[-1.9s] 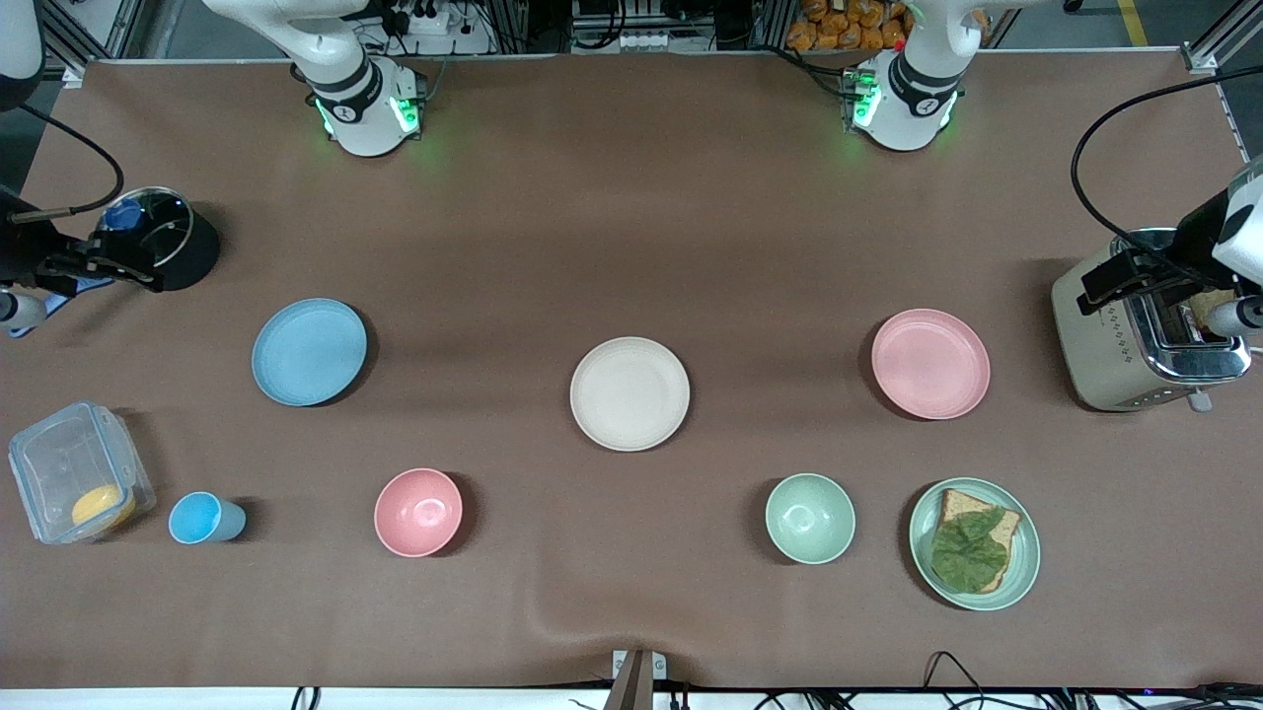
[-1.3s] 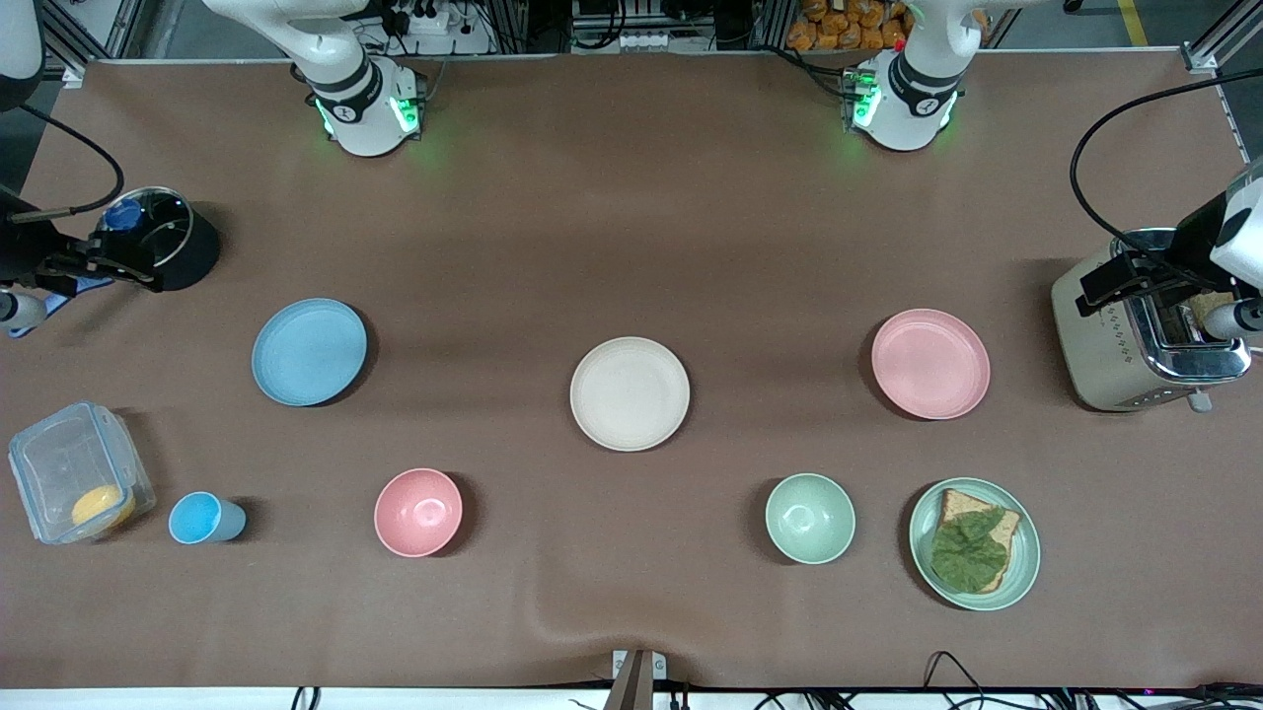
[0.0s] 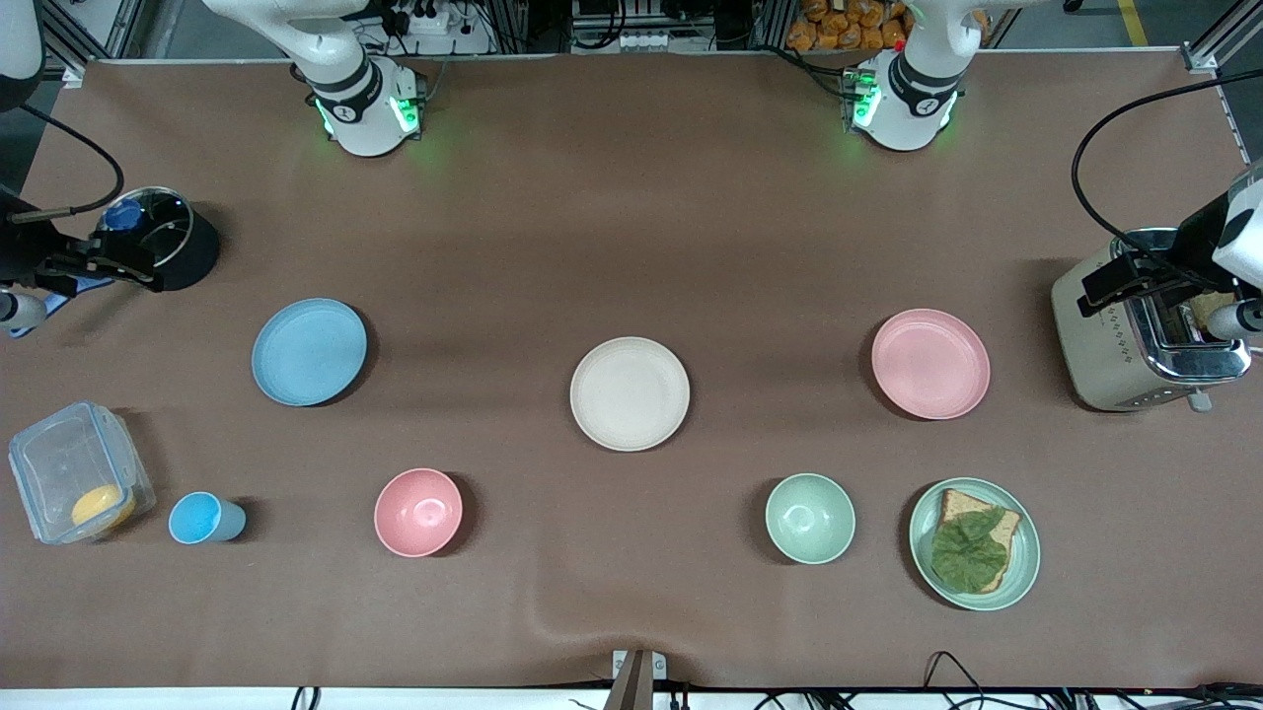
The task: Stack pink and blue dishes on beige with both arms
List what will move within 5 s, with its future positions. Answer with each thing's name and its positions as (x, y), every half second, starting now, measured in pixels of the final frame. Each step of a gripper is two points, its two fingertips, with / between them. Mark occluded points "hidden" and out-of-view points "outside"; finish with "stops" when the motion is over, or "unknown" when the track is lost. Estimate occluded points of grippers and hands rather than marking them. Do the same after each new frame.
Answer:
pink plate: (929, 363) (929, 363) (929, 363) (929, 363) (929, 363) (929, 363) (929, 363) (929, 363) (929, 363) (907, 379) (886, 395)
robot's left gripper: (1084, 311)/(1160, 302) (1084, 311)/(1160, 302) (1032, 327)/(1105, 321) (897, 382)/(959, 379) (854, 396)/(910, 390) (917, 386)/(977, 378) (961, 358)/(1016, 357) (972, 362)/(1023, 365) (971, 366)/(995, 368) (985, 375)/(989, 375) (959, 398)/(962, 398)
robot's right gripper: (79, 290)/(159, 285) (79, 290)/(159, 285) (80, 290)/(159, 285) (128, 326)/(198, 322) (135, 371)/(192, 361) (207, 383)/(250, 366) (242, 386)/(277, 369) (247, 379)/(277, 363) (269, 368)/(274, 366) (266, 366)/(267, 366) (262, 373)/(263, 373)

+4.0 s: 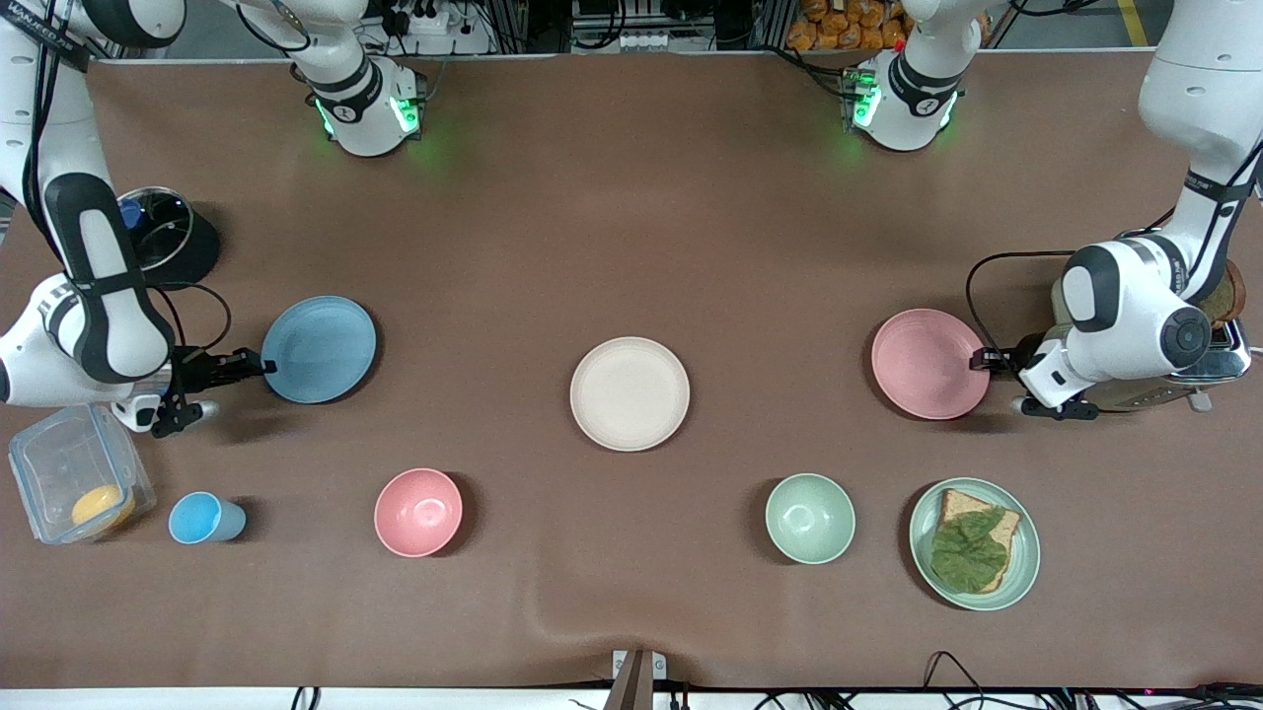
blue plate: (320, 349) (321, 353) (321, 357) (341, 361) (337, 361) (337, 361) (337, 361) (339, 361) (345, 359) (404, 357) (508, 355)
pink plate: (929, 363) (908, 379) (886, 395) (771, 412) (667, 444) (644, 442) (627, 405) (629, 394) stops
robot's left gripper: (971, 366)/(995, 367) (985, 375)/(989, 375) (960, 397)/(962, 398) (831, 417)/(834, 418) (721, 442)/(724, 443) (697, 437)/(700, 437) (675, 398)/(677, 398) (676, 391)/(679, 391) (668, 389)/(693, 390) (693, 386)/(745, 390) (791, 432)/(849, 436)
robot's right gripper: (268, 369)/(274, 365) (266, 366)/(267, 366) (262, 374)/(263, 373) (284, 373)/(286, 372) (281, 373)/(282, 373) (280, 373)/(281, 373) (280, 373)/(281, 372) (280, 373)/(281, 372) (284, 372)/(285, 371) (337, 366)/(338, 366) (441, 356)/(443, 356)

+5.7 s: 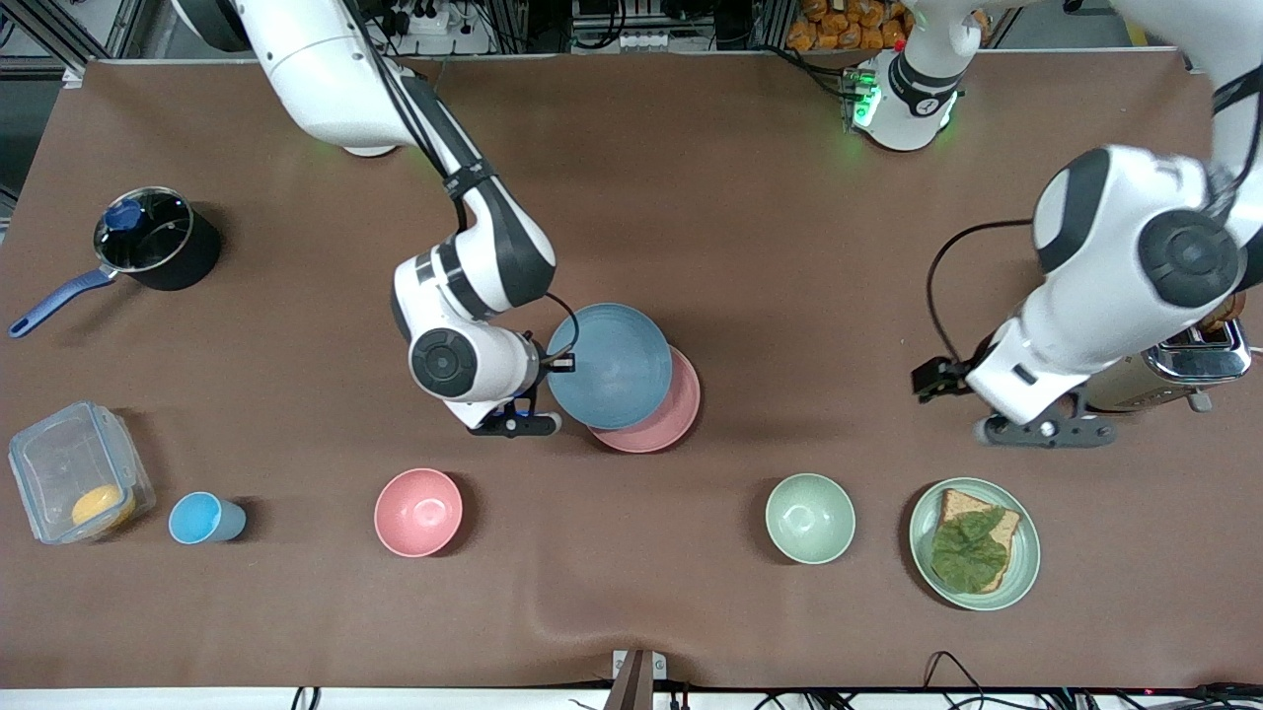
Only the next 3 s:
blue plate: (610, 367) (629, 373) (634, 389) stops
robot's left gripper: (924, 397)/(994, 398) (1046, 332)/(1126, 333) (1086, 287)/(1164, 287) (1081, 284)/(1160, 285) stops
robot's right gripper: (549, 363)/(551, 363) (571, 370)/(572, 370) (563, 380)/(579, 379) (545, 388)/(597, 386) (459, 407)/(515, 410) (317, 408)/(380, 413) (142, 365)/(209, 371)

